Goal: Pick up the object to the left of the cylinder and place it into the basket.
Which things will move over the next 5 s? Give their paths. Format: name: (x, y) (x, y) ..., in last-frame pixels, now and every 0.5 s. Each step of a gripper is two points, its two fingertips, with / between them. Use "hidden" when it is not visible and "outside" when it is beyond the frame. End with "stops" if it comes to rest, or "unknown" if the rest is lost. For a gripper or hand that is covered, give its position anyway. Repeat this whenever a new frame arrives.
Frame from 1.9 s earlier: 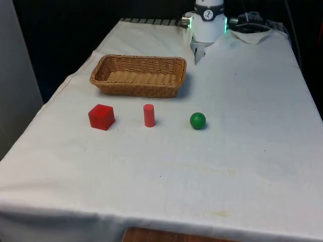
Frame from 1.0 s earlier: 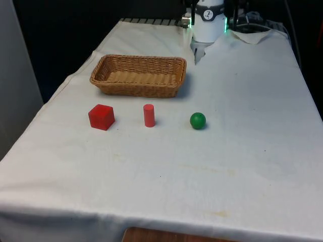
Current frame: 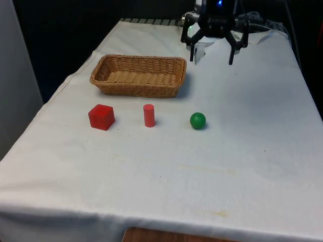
green ball: (198, 120) (198, 120) (198, 120) (198, 120) (198, 120) (198, 120) (198, 120) (197, 118) (197, 114) (196, 110) (192, 100)
black two-finger gripper: (191, 61)/(230, 65) (189, 77)/(227, 81) (186, 90)/(222, 96) (181, 99)/(217, 106) (179, 107)/(215, 113) (180, 114)/(214, 118) (181, 120)/(214, 123) (184, 121)/(209, 123) (185, 118)/(207, 120) (186, 114)/(204, 116) (182, 105)/(201, 106)

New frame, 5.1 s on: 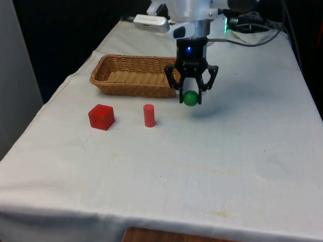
green ball: (191, 98) (190, 86) (187, 76) (184, 68) (180, 61) (178, 56) (174, 53) (161, 53) (151, 53) (151, 58) (143, 61)
black two-finger gripper: (181, 103)/(200, 104) (180, 91)/(200, 92) (178, 81)/(197, 81) (174, 73)/(193, 72) (171, 66)/(190, 65) (169, 62)/(187, 61) (165, 59)/(183, 57) (153, 58)/(170, 57) (143, 59)/(160, 58) (143, 63)/(159, 63) (135, 65)/(151, 66)

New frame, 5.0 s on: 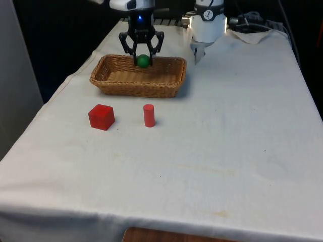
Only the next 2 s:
green ball: (143, 61) (140, 66) (136, 72) (141, 71) (146, 71)
black two-finger gripper: (135, 65)/(151, 66) (132, 70)/(148, 70) (128, 72)/(154, 72) (125, 71)/(153, 70) (122, 70)/(152, 69)

